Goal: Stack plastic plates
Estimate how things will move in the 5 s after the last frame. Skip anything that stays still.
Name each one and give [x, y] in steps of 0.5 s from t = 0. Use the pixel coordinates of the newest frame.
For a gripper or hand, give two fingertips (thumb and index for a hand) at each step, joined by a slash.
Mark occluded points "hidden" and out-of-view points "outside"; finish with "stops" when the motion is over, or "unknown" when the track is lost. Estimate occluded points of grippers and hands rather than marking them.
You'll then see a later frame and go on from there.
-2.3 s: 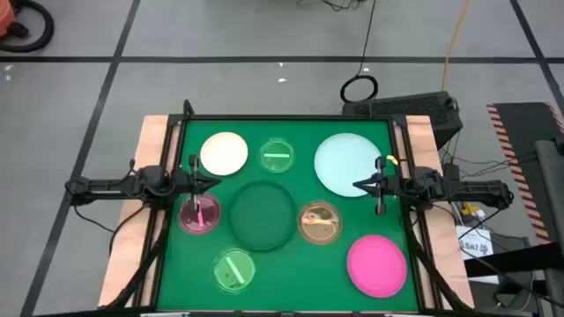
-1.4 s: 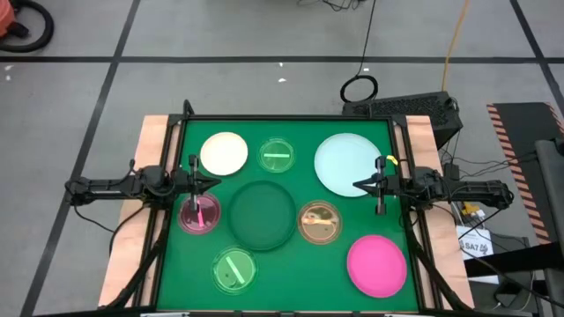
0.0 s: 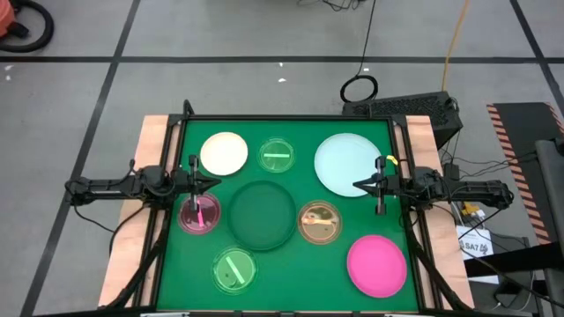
passerby's hand: outside outside outside outside outside outside outside outside [216, 15]/[219, 21] [180, 31]/[186, 39] [120, 55]/[122, 63]
robot's left gripper: [221, 182]/[221, 182] [221, 182]/[221, 182] [221, 182]/[221, 182] [221, 182]/[221, 182] [221, 182]/[221, 182] [221, 180]/[221, 181] [220, 180]/[220, 180] [220, 179]/[220, 180] [212, 171]/[212, 172] [210, 167]/[210, 167] [234, 203]/[234, 204]
robot's right gripper: [352, 186]/[352, 186] [352, 186]/[352, 186] [352, 186]/[352, 186] [355, 181]/[355, 181] [357, 173]/[357, 173] [353, 169]/[353, 168] [351, 165]/[351, 165] [344, 169]/[344, 169] [332, 181]/[332, 181] [318, 197]/[318, 197] [304, 227]/[304, 227]

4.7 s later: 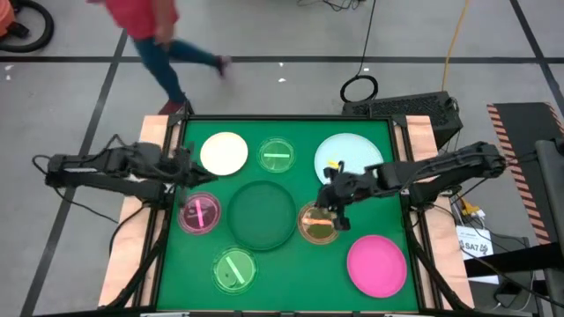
dark green plate: [262, 216] [262, 216] [262, 216] [262, 216] [262, 216] [269, 207] [269, 203] [267, 202] [278, 193] [298, 179] [318, 167]
passerby's hand: [156, 42]/[164, 50] [95, 63]/[94, 72] outside outside outside outside outside [20, 65]/[32, 62] [64, 62]/[72, 62] [137, 57]/[140, 63] [211, 52]/[209, 63]
robot's left gripper: [222, 180]/[222, 181] [238, 213]/[238, 213] [240, 224]/[240, 225] stops
robot's right gripper: [313, 208]/[313, 208] [297, 231]/[297, 231] [290, 238]/[288, 234] [286, 244]/[282, 235] [288, 236]/[285, 229] [288, 233]/[287, 232] [287, 233]/[287, 233] [286, 231]/[285, 231] [294, 223]/[294, 222] [309, 208]/[309, 208] [320, 201]/[320, 200]

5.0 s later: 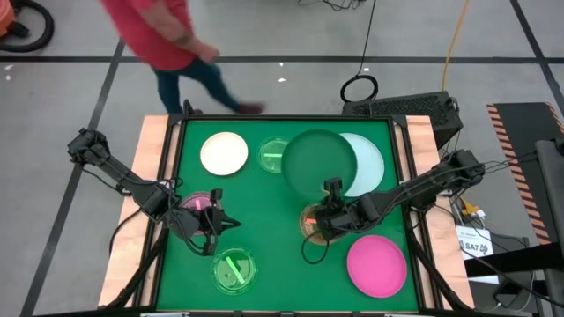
dark green plate: [319, 166] [333, 160] [348, 154] [351, 155] [353, 156] [354, 158] stops
passerby's hand: [217, 52]/[214, 63] [302, 30]/[297, 40] [360, 7]/[355, 15] [423, 12]/[417, 19] [488, 21]/[480, 29] [535, 28]/[526, 35] outside outside outside outside outside
robot's left gripper: [242, 225]/[242, 225] [245, 220]/[244, 221] [247, 214]/[247, 215] stops
robot's right gripper: [321, 200]/[321, 200] [330, 191]/[330, 191] [339, 183]/[339, 183] [344, 180]/[344, 180] [342, 182]/[342, 182] [341, 182]/[341, 182] [338, 185]/[338, 185] [338, 187]/[338, 186] [338, 189]/[339, 187] [338, 189]/[340, 184] [337, 191]/[341, 181]

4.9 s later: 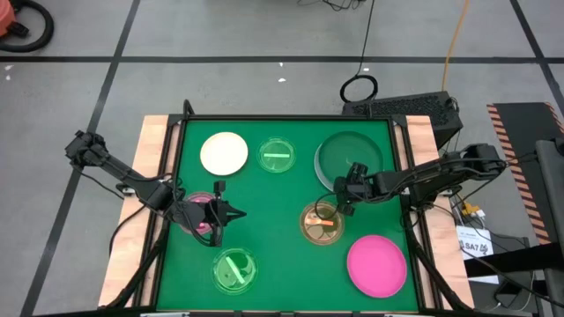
bright pink plate: [377, 266] [377, 266] [377, 266] [377, 266] [377, 266] [377, 266] [376, 267] [370, 270] [365, 274] [350, 257] [335, 241]
robot's left gripper: [247, 214]/[247, 214] [247, 214]/[247, 215] [247, 214]/[247, 215] [248, 214]/[248, 215] [248, 214]/[248, 215] [248, 214]/[248, 215] [248, 214]/[248, 215] [248, 214]/[248, 215] [249, 214]/[249, 215] [253, 215]/[253, 215] [272, 220]/[271, 229]
robot's right gripper: [337, 191]/[341, 181] [336, 194]/[339, 184] [331, 218]/[330, 205] [349, 240]/[345, 227] [357, 244]/[353, 232] [356, 247]/[352, 237] [356, 246]/[353, 240] [353, 245]/[353, 245] [352, 244]/[352, 244] [344, 226]/[344, 226] [330, 206]/[330, 206]

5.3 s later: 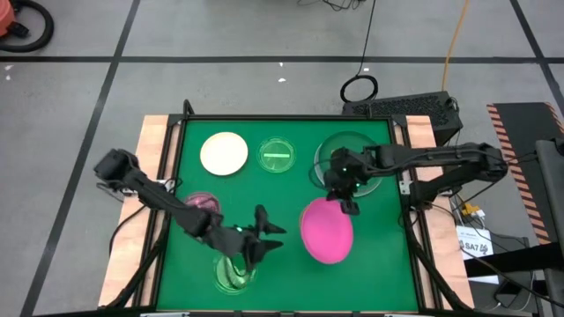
bright pink plate: [326, 231] [325, 229] [325, 229] [326, 227] [326, 220] [325, 220] [324, 221] [324, 221] [325, 221] [326, 221] [328, 217]
robot's left gripper: [287, 233]/[284, 245] [305, 240]/[300, 249] [311, 237]/[306, 244] [309, 241]/[307, 242] [309, 240]/[307, 242] [308, 241]/[307, 243] [306, 243]/[305, 245] [308, 241]/[306, 243] [308, 240]/[307, 242] [308, 239]/[306, 241] [310, 227]/[307, 237]
robot's right gripper: [326, 200]/[326, 200] [324, 199]/[324, 199] [324, 199]/[324, 199] [323, 199]/[322, 197] [327, 182]/[327, 173] [339, 195]/[339, 185] [340, 257]/[338, 246] [337, 256]/[335, 246] [334, 249]/[333, 241] [335, 248]/[334, 247] [335, 244]/[335, 244]

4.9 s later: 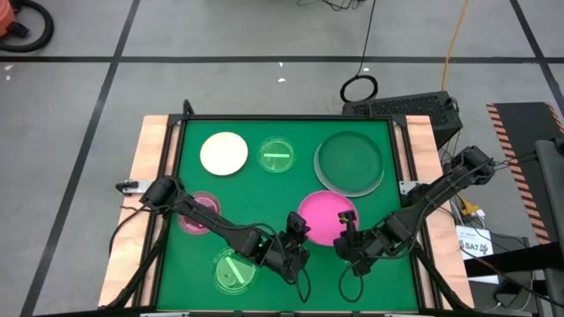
bright pink plate: [328, 218] [329, 209] [333, 197] [338, 180] [342, 168] [347, 164] [351, 162] stops
robot's left gripper: [310, 227]/[307, 236] [303, 222]/[301, 234] [281, 211]/[281, 223] [257, 201]/[259, 210] [259, 201]/[261, 210] [262, 200]/[263, 209] stops
robot's right gripper: [334, 245]/[334, 245] [335, 235]/[335, 235] [335, 225]/[335, 225] [336, 206]/[336, 205] [337, 191]/[337, 190] [340, 187]/[340, 187] [342, 183]/[342, 183] [345, 184]/[345, 184] [344, 181]/[344, 181] stops

